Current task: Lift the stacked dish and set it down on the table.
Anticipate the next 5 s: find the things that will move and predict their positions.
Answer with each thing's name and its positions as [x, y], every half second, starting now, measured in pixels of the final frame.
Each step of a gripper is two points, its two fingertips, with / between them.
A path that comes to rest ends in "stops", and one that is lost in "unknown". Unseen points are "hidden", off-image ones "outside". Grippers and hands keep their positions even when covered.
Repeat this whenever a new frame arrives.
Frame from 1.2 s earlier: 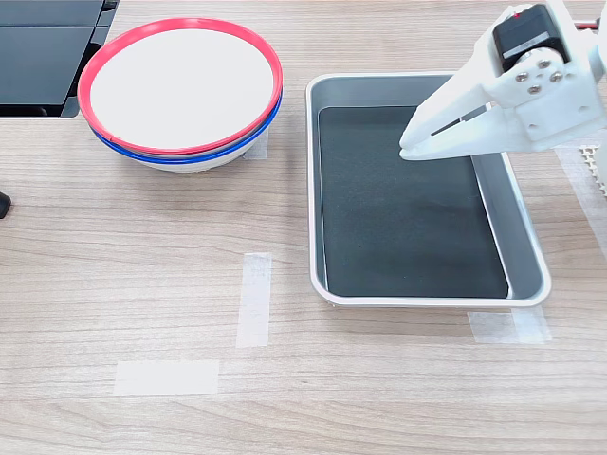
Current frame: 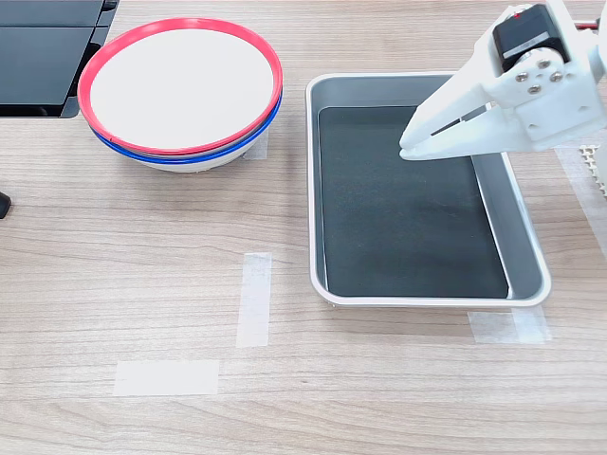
red-rimmed white bowl: [180, 89] [180, 89] [180, 89] [180, 89] [174, 88] [168, 86] [162, 81] [156, 73] [136, 66] [115, 214] [125, 243]
white robot gripper: [400, 144]/[401, 155] [353, 121]/[367, 133] [305, 97]/[332, 111] [258, 74]/[298, 89] [238, 63]/[285, 81] [218, 52]/[272, 73] [218, 57]/[260, 77] [230, 73]/[250, 87] [223, 53]/[234, 70] [215, 162]/[232, 177] [220, 190]/[240, 204]

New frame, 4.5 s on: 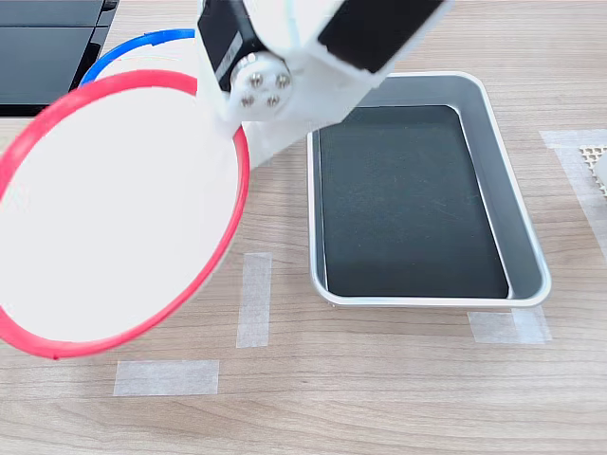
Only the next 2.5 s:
red-rimmed white bowl: [115, 214] [125, 243] [136, 273] [142, 290] stops
white robot gripper: [215, 162]/[232, 177] [220, 190]/[240, 204] [226, 218]/[248, 230] [244, 185]/[262, 197] [296, 98]/[302, 110] [383, 139]/[383, 151]

